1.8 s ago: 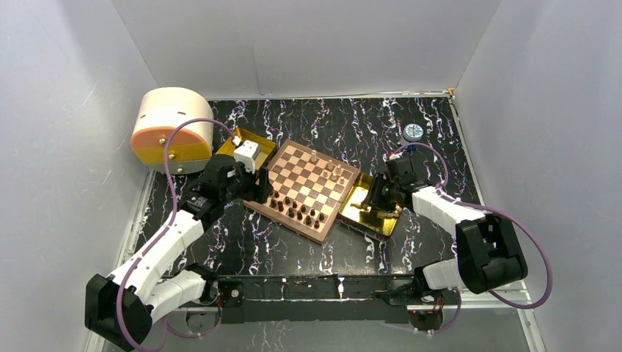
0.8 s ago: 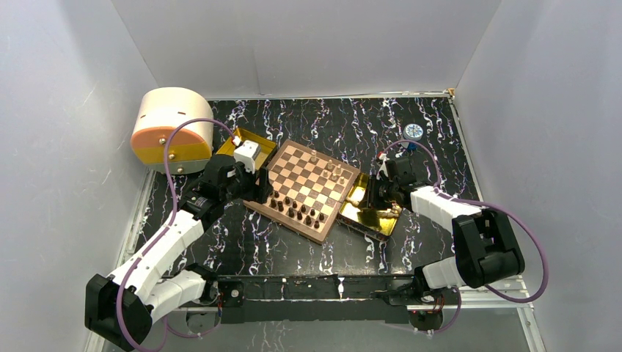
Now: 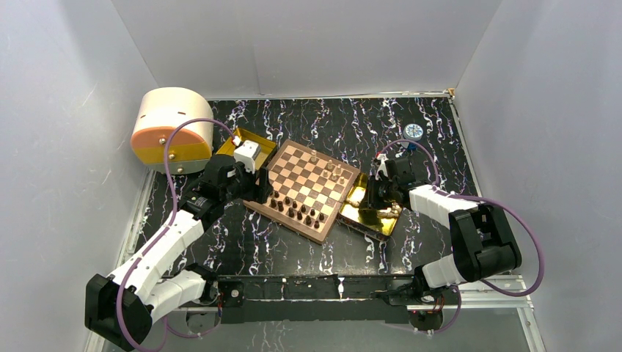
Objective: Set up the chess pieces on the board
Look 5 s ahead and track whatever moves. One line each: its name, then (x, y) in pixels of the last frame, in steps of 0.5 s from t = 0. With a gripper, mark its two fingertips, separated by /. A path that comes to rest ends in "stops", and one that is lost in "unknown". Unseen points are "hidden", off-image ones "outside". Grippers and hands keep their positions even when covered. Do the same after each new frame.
light wooden chess piece: (352, 203) (352, 203) (351, 202) (353, 201) (350, 197) (347, 194) stops
robot's left gripper: (255, 181)/(272, 187) (255, 181)/(272, 188) (255, 181)/(272, 188) (259, 182)/(276, 187) (283, 171)/(296, 167) (314, 174)/(323, 168) (327, 175)/(335, 169) (329, 177)/(335, 172) (333, 179)/(336, 178) (331, 174)/(333, 173) (308, 153)/(311, 153)
robot's right gripper: (359, 206)/(363, 207) (360, 205)/(366, 205) (356, 206)/(362, 206) (360, 204)/(362, 204) (359, 195)/(361, 195) (347, 188)/(349, 188) (344, 188)/(346, 187) (344, 188)/(346, 188) (344, 188)/(346, 188) (345, 190)/(347, 190) (348, 191)/(350, 191)

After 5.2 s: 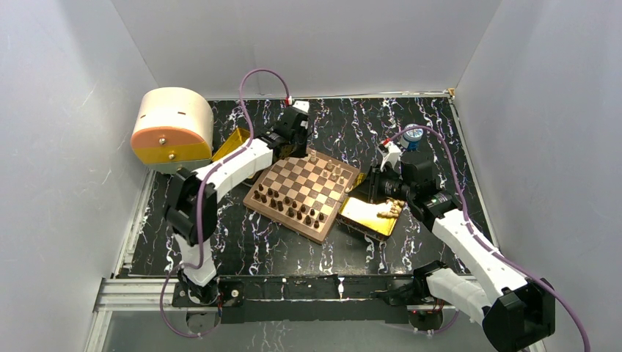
light wooden chess piece: (349, 190) (351, 190) (352, 190) (352, 190) (351, 188) (348, 183) (346, 178) (343, 167) (338, 144) (337, 137) (337, 136)
robot's left gripper: (297, 149)/(301, 150) (283, 143)/(287, 144) (287, 144)/(290, 145) (285, 143)/(289, 144) (286, 147)/(291, 148) (283, 145)/(295, 147) (289, 124)/(306, 124) (307, 145)/(316, 144) (319, 145)/(319, 143) (335, 151)/(335, 147) (338, 146)/(336, 143)
robot's right gripper: (350, 192)/(352, 192) (352, 193)/(354, 192) (353, 193)/(355, 192) (354, 192)/(355, 192) (354, 192)/(356, 191) (354, 192)/(356, 191) (353, 190)/(355, 190) (344, 165)/(345, 166) (342, 141)/(342, 142) stops

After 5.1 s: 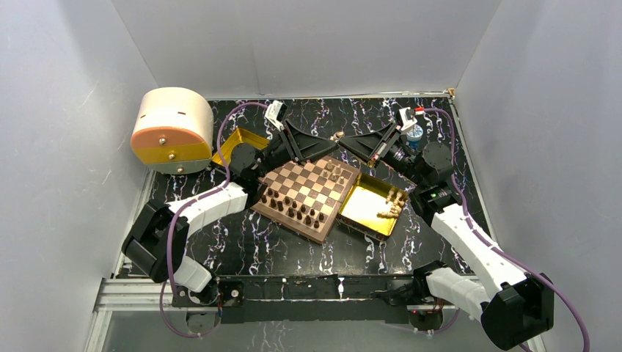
light wooden chess piece: (337, 136) (337, 136) (337, 135) (335, 138) hidden hidden hidden hidden hidden hidden (286, 154)
light wooden pawn: (340, 135) (340, 135) (340, 135) (340, 137) (347, 150) (353, 164) (355, 164) stops
robot's left gripper: (338, 145)/(335, 142) (337, 142)/(335, 139) (335, 139)/(334, 138) (333, 140)/(332, 139) (310, 140)/(313, 139) (281, 160)/(285, 160) stops
robot's right gripper: (341, 138)/(341, 139) (340, 138)/(340, 139) (340, 138)/(340, 139) (340, 140)/(340, 141) (349, 154)/(350, 155) (354, 167)/(355, 168) (356, 168)/(358, 168) stops

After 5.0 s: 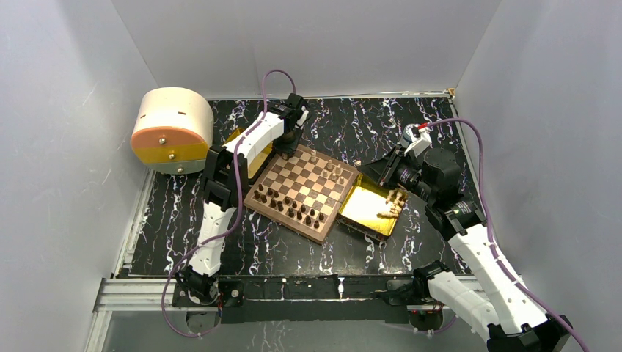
light wooden pawn: (358, 162) (357, 163) (344, 173) (323, 184) (308, 192) hidden (306, 173) (307, 168) (311, 162) hidden hidden
robot's left gripper: (281, 155)/(287, 158) (283, 148)/(293, 151) (303, 142)/(312, 147) (303, 166)/(305, 186) (309, 180)/(308, 199) (307, 189)/(306, 199) (308, 182)/(309, 187) (310, 167)/(312, 170) (294, 164)/(315, 179) (256, 161)/(280, 162) (228, 168)/(256, 169)
robot's right gripper: (360, 166)/(362, 167) (359, 168)/(361, 168) (346, 176)/(348, 177) (321, 184)/(323, 184) (309, 193)/(310, 194) (306, 194)/(307, 194) (308, 184)/(309, 184) (310, 164)/(311, 164) (316, 158)/(318, 158) (325, 162)/(327, 162) (318, 162)/(320, 161)

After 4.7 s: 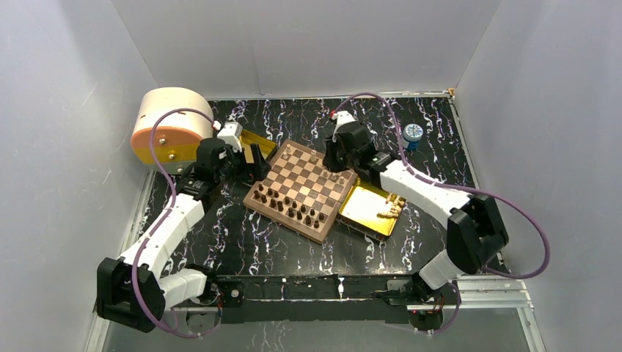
robot's left gripper: (246, 166)/(271, 166) (218, 168)/(248, 169) (216, 169)/(245, 171) (217, 169)/(246, 172) (217, 169)/(246, 172) (217, 169)/(246, 172) (217, 169)/(247, 172) (217, 169)/(247, 172) (217, 169)/(247, 172) (216, 169)/(246, 172) (224, 168)/(253, 169)
robot's right gripper: (325, 162)/(327, 161) (314, 165)/(317, 164) (314, 167)/(316, 166) (316, 168)/(318, 168) (317, 167)/(319, 166) (316, 167)/(318, 166) (316, 167)/(318, 166) (316, 167)/(319, 166) (316, 168)/(321, 166) (313, 170)/(320, 167) (324, 157)/(333, 155)

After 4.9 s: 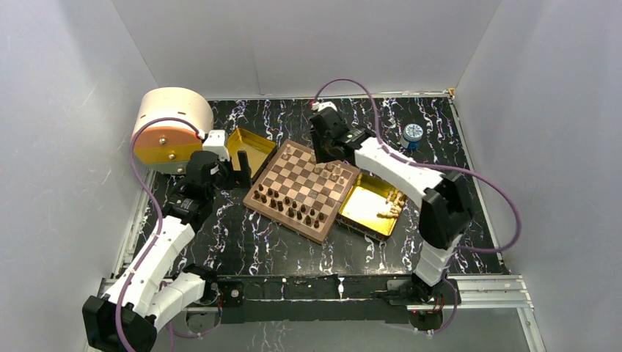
robot's left gripper: (220, 168)/(250, 168) (230, 177)/(257, 179) (228, 175)/(255, 178) (227, 175)/(254, 178) (226, 175)/(254, 177) (226, 174)/(254, 177) (226, 174)/(253, 177) (251, 173)/(272, 179) (259, 177)/(277, 182) (258, 180)/(276, 185) (276, 185)/(286, 199)
robot's right gripper: (320, 157)/(328, 155) (366, 181)/(371, 182) (387, 191)/(392, 192) (388, 193)/(394, 195) (388, 193)/(394, 196) (388, 195)/(391, 196) (386, 190)/(389, 191) (374, 184)/(377, 185) (378, 185)/(381, 186) (372, 190)/(374, 190) (351, 201)/(353, 201)

